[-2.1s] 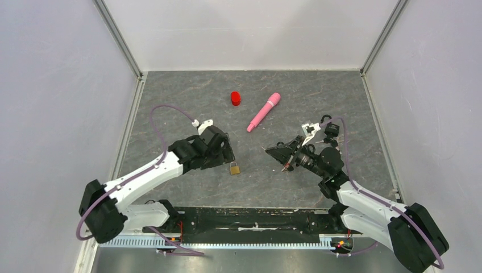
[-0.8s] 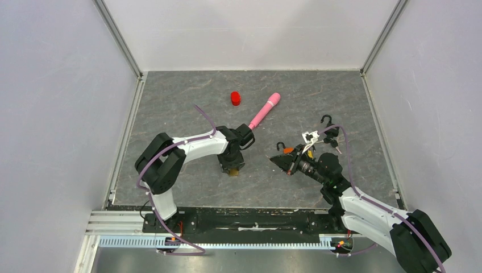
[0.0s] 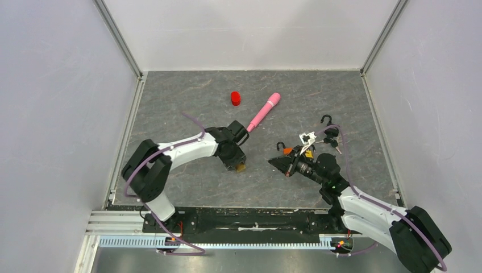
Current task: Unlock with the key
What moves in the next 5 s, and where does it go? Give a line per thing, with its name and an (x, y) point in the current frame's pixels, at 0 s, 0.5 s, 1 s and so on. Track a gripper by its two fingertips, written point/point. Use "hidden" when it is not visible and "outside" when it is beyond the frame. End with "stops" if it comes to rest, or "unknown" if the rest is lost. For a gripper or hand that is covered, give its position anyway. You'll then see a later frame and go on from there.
small brass padlock: (240, 166) (233, 146) (227, 136) (228, 136) (228, 136) (228, 136) (228, 136) (229, 135) (230, 134) stops
small silver keys on a ring: (267, 161) (252, 158) (240, 143) stops
robot's left gripper: (236, 168)/(243, 163) (231, 149)/(234, 141) (226, 139)/(228, 130) (228, 138)/(230, 130) (228, 138)/(230, 129) (228, 138)/(230, 129) (228, 138)/(230, 129) (228, 137)/(230, 129) (229, 136)/(231, 128) (229, 135)/(233, 128) (231, 134)/(235, 127)
robot's right gripper: (269, 160)/(269, 160) (254, 157)/(254, 157) (242, 142)/(242, 142) (239, 143)/(239, 143) (240, 142)/(240, 142) stops

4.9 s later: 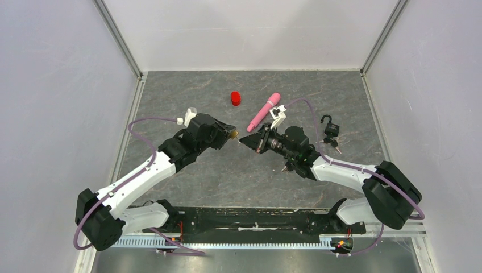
small brass padlock: (233, 133) (237, 133) (241, 134) hidden hidden hidden hidden hidden (224, 161) stops
small silver keys on a ring: (239, 140) (241, 139) (246, 137) (254, 140) (263, 145) (263, 146) (258, 141) (254, 136) (250, 131) stops
robot's left gripper: (231, 135)/(235, 128) (236, 133)/(240, 127) (239, 137)/(244, 132) (228, 142)/(236, 139) (221, 160)/(229, 158) (220, 163)/(229, 160) (217, 159)/(233, 153) (227, 127)/(238, 126) (245, 122)/(250, 125) (249, 123)/(251, 126) (251, 125)/(252, 126)
robot's right gripper: (241, 139)/(241, 139) (243, 139)/(243, 139) (246, 137)/(246, 137) (256, 141)/(256, 141) (264, 145)/(265, 145) (264, 146)/(264, 146) (263, 146)/(263, 145) (256, 137)/(256, 137) (251, 131)/(251, 131) stops

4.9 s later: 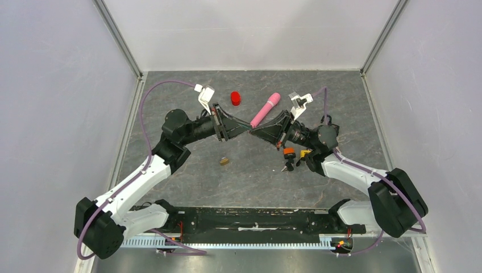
robot's right gripper: (251, 130)/(251, 130) (251, 131)/(251, 129) (257, 127)/(258, 121) (257, 127)/(257, 122) (258, 127)/(258, 121) (254, 128)/(254, 126) stops

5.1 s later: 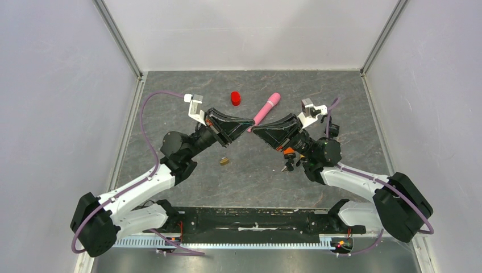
small brass padlock: (224, 161) (224, 161) (224, 161) (224, 161) (224, 161) hidden hidden hidden (237, 143) (236, 135) (233, 139)
small silver keys on a ring: (251, 129) (251, 129) (251, 129) (251, 130) (253, 147) (256, 157) (258, 162) (258, 162) (256, 160) (246, 149) (243, 147)
robot's left gripper: (254, 120)/(254, 120) (255, 120)/(255, 120) (256, 120)/(256, 120) (243, 123)/(250, 127) (212, 138)/(232, 140) (212, 149)/(230, 157) (219, 156)/(230, 164) (227, 159)/(227, 159) (238, 139)/(238, 139) (239, 131)/(239, 131) (235, 136)/(235, 136)
robot's right gripper: (253, 128)/(252, 127) (253, 128)/(253, 126) (253, 127)/(253, 127) (253, 128)/(253, 128) (254, 146)/(254, 146) (257, 158)/(257, 158) (260, 162)/(260, 162) (260, 162)/(260, 162) (258, 160)/(258, 160) (248, 152)/(248, 152) (244, 147)/(244, 147)

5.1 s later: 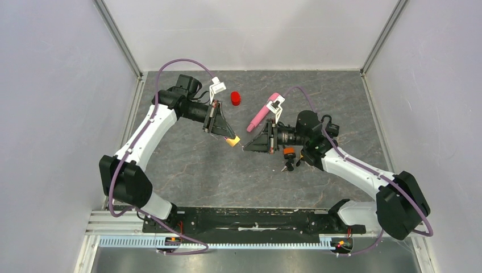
small silver keys on a ring: (242, 147) (241, 149) (240, 149) (240, 149) (239, 149) (238, 152) (239, 152) (243, 145) (253, 143) (261, 148) (263, 150)
robot's left gripper: (235, 137)/(235, 137) (234, 138)/(234, 138) (234, 138)/(234, 138) (234, 138)/(234, 138) (234, 138)/(234, 138) (234, 141)/(234, 141) (237, 140)/(237, 140) (239, 140)/(239, 140) (234, 146)/(234, 146) (239, 144)/(239, 145) (237, 145)/(241, 150)
robot's right gripper: (244, 148)/(244, 148) (242, 150)/(242, 150) (241, 150)/(241, 150) (241, 149)/(241, 149) (240, 149)/(240, 149) (240, 151)/(240, 151) (240, 150)/(240, 150) (241, 149)/(241, 149) (255, 142)/(255, 142) (263, 148)/(263, 148) (264, 149)/(264, 149)

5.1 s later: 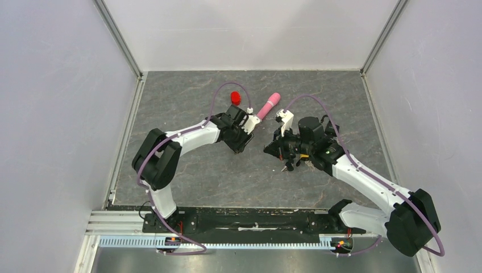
small silver keys on a ring: (264, 150) (260, 151) (257, 151) (255, 152) (255, 151) (255, 145) (254, 130) stops
robot's left gripper: (236, 144)/(242, 151) (244, 122)/(251, 130) (256, 140)/(258, 146) (258, 142)/(259, 147) (258, 147)/(258, 147) (255, 140)/(255, 140) (252, 123)/(252, 123) (256, 123)/(256, 123) stops
robot's right gripper: (265, 149)/(265, 149) (261, 153)/(261, 153) (257, 152)/(257, 152) (255, 151)/(255, 151) (255, 151)/(255, 151) (257, 153)/(260, 144) (267, 138)/(269, 128) (263, 132)/(263, 125) (260, 130)/(259, 126) stops

